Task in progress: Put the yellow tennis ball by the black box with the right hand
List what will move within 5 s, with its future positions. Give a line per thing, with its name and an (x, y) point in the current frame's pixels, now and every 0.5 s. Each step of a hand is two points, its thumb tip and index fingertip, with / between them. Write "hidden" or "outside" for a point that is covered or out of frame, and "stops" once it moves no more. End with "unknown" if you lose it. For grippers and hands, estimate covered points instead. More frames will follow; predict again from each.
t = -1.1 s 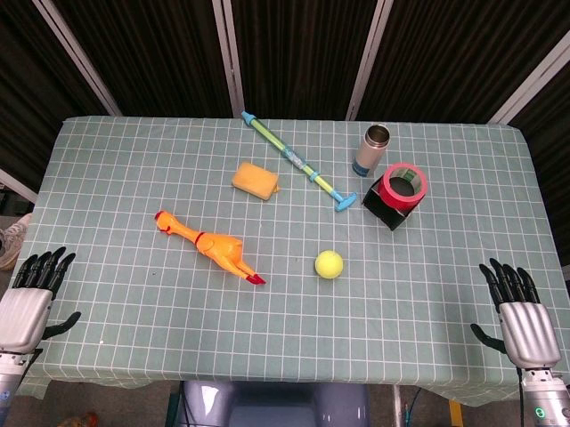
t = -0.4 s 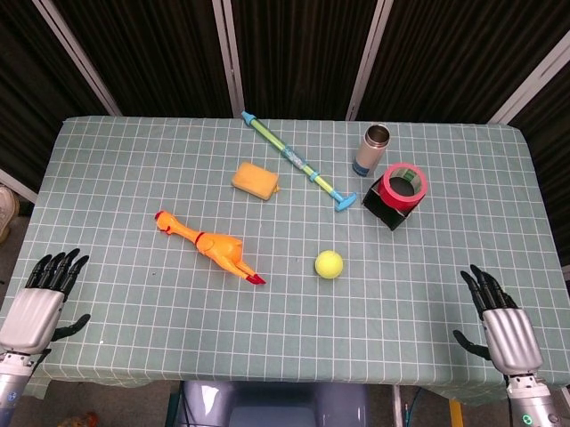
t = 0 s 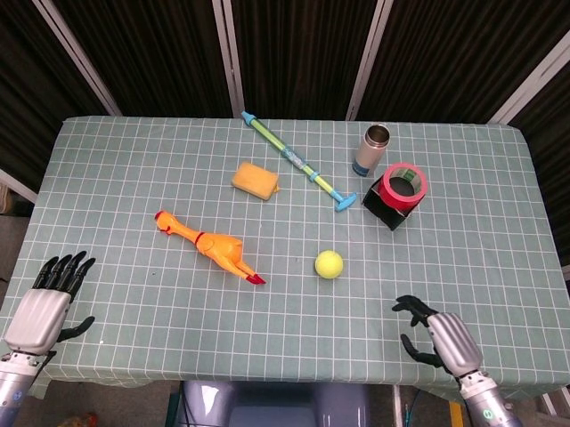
yellow tennis ball: (329, 264) (329, 264) (329, 264) (329, 264) (329, 264) (329, 264) (334, 259) (346, 251) (357, 249) (359, 247) (361, 246)
left robot hand: (94, 318)/(95, 259) (92, 314)/(92, 255) (89, 310)/(87, 251) (90, 309)/(90, 251) (90, 309)/(89, 251) (91, 308)/(90, 251) (91, 307)/(91, 250) (91, 307)/(91, 250) (93, 307)/(93, 251) (97, 310)/(99, 253) (103, 311)/(107, 255)
right robot hand: (402, 334)/(411, 325) (350, 329)/(356, 325) (319, 333)/(343, 342) (311, 319)/(320, 327) (312, 307)/(314, 310) (312, 299)/(310, 301) (315, 290)/(312, 291) (323, 280)/(320, 280) (338, 281)/(335, 280) (356, 288)/(353, 284) (359, 283)/(357, 278)

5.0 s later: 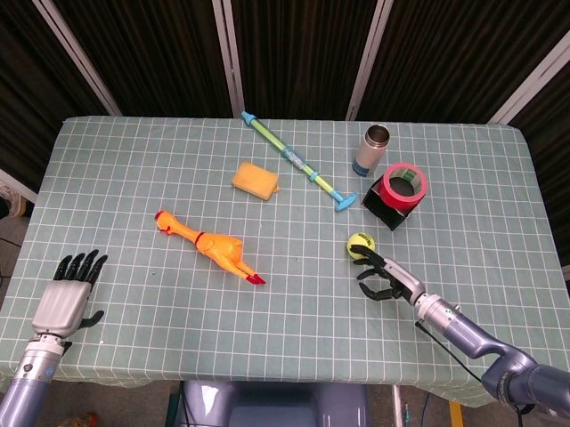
yellow tennis ball: (361, 246) (372, 238) (379, 225) (379, 209) (375, 211) (375, 212) (376, 212) (378, 208) (381, 204) (384, 202) (386, 201)
right robot hand: (359, 283)/(357, 278) (365, 273)/(363, 270) (376, 264)/(375, 261) (388, 257)/(391, 252) (385, 250)/(386, 246) (381, 256)/(385, 261) (378, 248)/(381, 249) (377, 238)/(379, 230) (376, 234)/(378, 218) (375, 233)/(375, 212) (371, 244)/(372, 217)

